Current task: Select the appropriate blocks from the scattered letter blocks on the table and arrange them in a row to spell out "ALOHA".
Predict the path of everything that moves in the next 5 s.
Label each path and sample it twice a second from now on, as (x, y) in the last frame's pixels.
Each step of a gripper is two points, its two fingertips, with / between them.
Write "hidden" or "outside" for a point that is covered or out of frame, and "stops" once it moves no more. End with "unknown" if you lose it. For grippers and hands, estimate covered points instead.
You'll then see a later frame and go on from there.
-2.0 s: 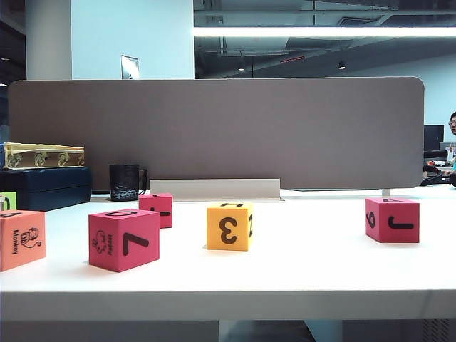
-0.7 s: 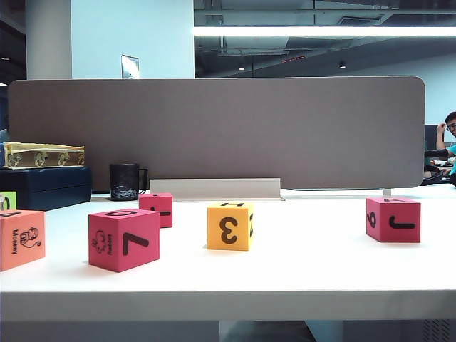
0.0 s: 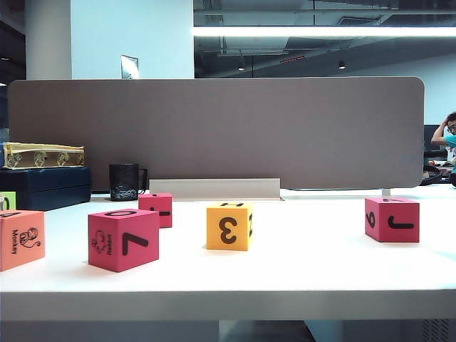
pink O block with rabbit: (124, 239) (124, 239) (124, 239) (124, 239) (124, 239) (122, 239) (141, 237) (149, 221) (162, 220) (176, 222) (183, 224)
robot's left gripper: outside (29, 85)/(30, 83) (68, 124)/(70, 123) (79, 184)/(116, 173) (92, 216)/(140, 215) (106, 235)/(141, 238) (135, 237)/(173, 239) (146, 222)/(172, 224) (165, 196)/(190, 196) (177, 221)/(203, 221) (176, 222)/(210, 221)
robot's right gripper: outside (343, 51)/(345, 52) outside (280, 30)/(283, 32) (277, 28)/(279, 30) (277, 29)/(279, 31) (280, 32)/(282, 33) (283, 33)/(285, 35) (283, 33)/(285, 35) (287, 37)/(289, 38) (289, 38)/(291, 39)

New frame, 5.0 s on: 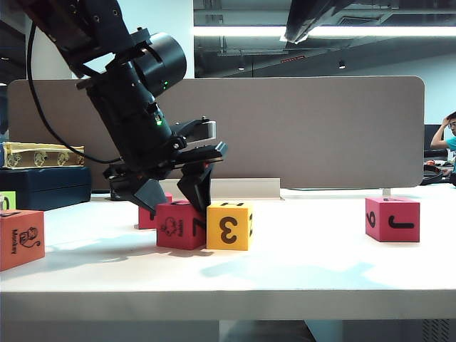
pink O block with rabbit: (183, 224) (185, 224) (187, 224) (187, 224) (195, 224) (210, 225) (224, 227) (229, 227) stops
yellow H block with 3: (229, 226) (230, 226) (231, 225) (232, 225) (238, 225) (251, 226) (265, 226) (270, 226) stops
robot's left gripper: (177, 223)/(210, 221) (174, 189)/(215, 188) (120, 183)/(149, 188) (140, 191)/(142, 191) (160, 219)/(161, 219) (189, 218)/(190, 218) (197, 221)/(198, 221) (178, 224)/(180, 224) (166, 186)/(167, 187) (153, 164)/(177, 166) (142, 187)/(181, 181)
robot's right gripper: (289, 38)/(291, 39) (289, 38)/(291, 39) (289, 37)/(291, 39) (325, 55)/(327, 56) (328, 57)/(330, 57) (328, 56)/(330, 57) (328, 57)/(330, 57) (328, 57)/(330, 57) (312, 47)/(314, 47) (299, 44)/(301, 45) (291, 45)/(293, 45)

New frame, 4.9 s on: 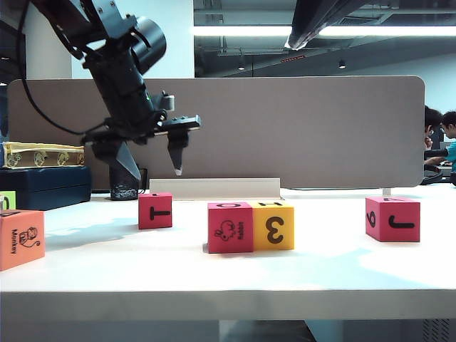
pink L block with T: (155, 211) (155, 211) (151, 211) (150, 211) (147, 198) (159, 204) (165, 210) (161, 216) (157, 221) (152, 221) (131, 222)
robot's left gripper: (140, 178)/(178, 174) (135, 191)/(174, 187) (134, 213)/(172, 209) (136, 213)/(167, 211) (132, 188)/(164, 185) (151, 203)/(177, 202) (148, 211)/(175, 210) (150, 214)/(186, 209) (138, 220)/(188, 212) (130, 221)/(189, 213) (106, 220)/(169, 221)
robot's right gripper: (291, 45)/(293, 45) (291, 45)/(293, 46) (291, 46)/(293, 46) (291, 46)/(293, 46) (291, 45)/(293, 46) (299, 52)/(301, 53) stops

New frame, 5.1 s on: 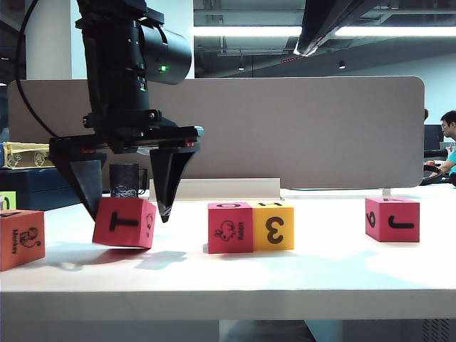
pink L block with T: (125, 222) (121, 233) stops
robot's left gripper: (100, 222)/(164, 223) (87, 240)/(152, 245) (85, 207)/(144, 219) (75, 147)/(128, 161) (37, 109)/(95, 110) (3, 166)/(67, 168) outside/(40, 195) outside/(45, 202) outside/(33, 218) outside/(28, 226) outside/(23, 244)
robot's right gripper: (300, 51)/(302, 51) (300, 51)/(302, 51) (300, 51)/(302, 51) (301, 51)/(302, 52) (300, 50)/(302, 51) (298, 50)/(300, 50) (275, 24)/(277, 25) (269, 19)/(271, 20) (272, 21)/(274, 22) stops

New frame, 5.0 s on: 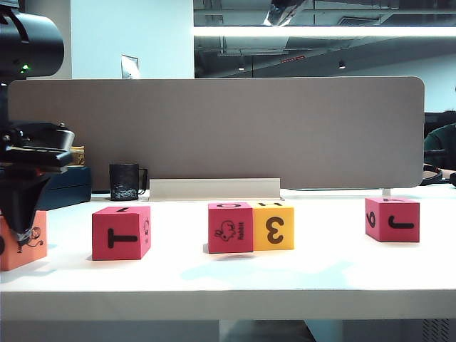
pink L block with T: (121, 233) (121, 233) (121, 233) (121, 233) (121, 233) (121, 233) (121, 233) (121, 233) (121, 233) (121, 233) (133, 232)
orange A block with monkey: (10, 239) (28, 236) (39, 236) (56, 230) (61, 235) (61, 235) (61, 235) (61, 235) (63, 235) (65, 235) (83, 234)
robot's left gripper: outside/(23, 244) (2, 231)/(44, 234) (23, 248)/(65, 247) (40, 241)/(81, 237) (38, 241)/(88, 236) (47, 221)/(96, 216) (27, 176)/(73, 180) outside/(21, 188) outside (22, 227)/(25, 227) (48, 232)/(52, 232)
robot's right gripper: (272, 21)/(274, 22) (272, 21)/(274, 22) (272, 21)/(274, 22) (272, 21)/(274, 22) (272, 21)/(274, 22) (272, 21)/(274, 22) (272, 21)/(274, 22) (272, 20)/(274, 22) (276, 4)/(278, 6) stops

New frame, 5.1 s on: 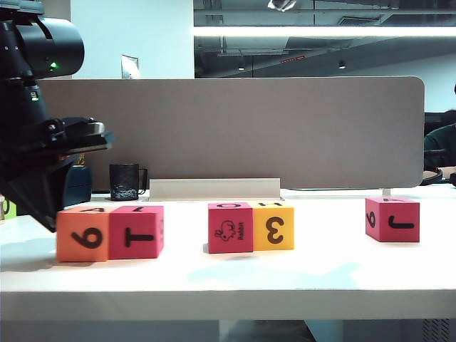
pink O block with rabbit: (230, 227) (231, 227) (235, 227) (239, 227) stops
pink L block with T: (136, 232) (170, 231) (191, 229) (197, 229) stops
orange A block with monkey: (87, 234) (122, 233) (142, 232) (145, 232) stops
robot's left gripper: (57, 231)/(61, 231) (89, 224)/(92, 223) (120, 214)/(121, 214) (116, 219)/(117, 218) (122, 215)/(124, 214) (80, 182)/(82, 182) (134, 53)/(135, 53) (168, 3)/(169, 2) (164, 5)/(166, 4) stops
robot's right gripper: (276, 4)/(278, 5) (276, 4)/(278, 5) (277, 4)/(279, 6) (278, 5)/(280, 6) (278, 5)/(280, 6) (292, 14)/(294, 15) (372, 93)/(374, 93) (374, 181)/(418, 179) (365, 196)/(420, 193) (367, 205)/(422, 202) (379, 213)/(412, 212)

